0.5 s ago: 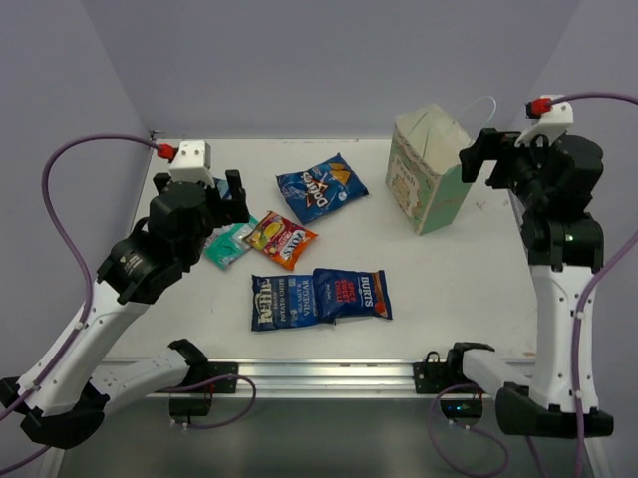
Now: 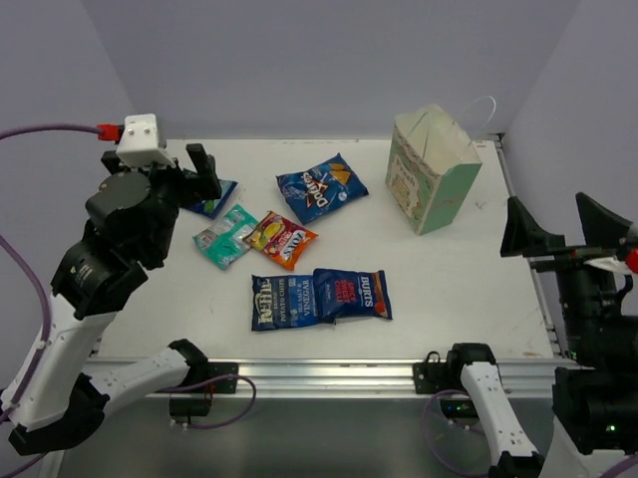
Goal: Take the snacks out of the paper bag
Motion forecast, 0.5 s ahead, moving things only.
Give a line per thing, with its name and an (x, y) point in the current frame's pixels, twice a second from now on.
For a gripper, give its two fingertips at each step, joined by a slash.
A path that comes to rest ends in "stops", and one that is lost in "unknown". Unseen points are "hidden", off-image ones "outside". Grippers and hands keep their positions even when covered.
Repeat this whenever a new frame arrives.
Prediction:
robot's left gripper: (160, 161)/(211, 157) (88, 155)/(148, 148)
robot's right gripper: (515, 192)/(578, 187) (549, 209)/(620, 210)

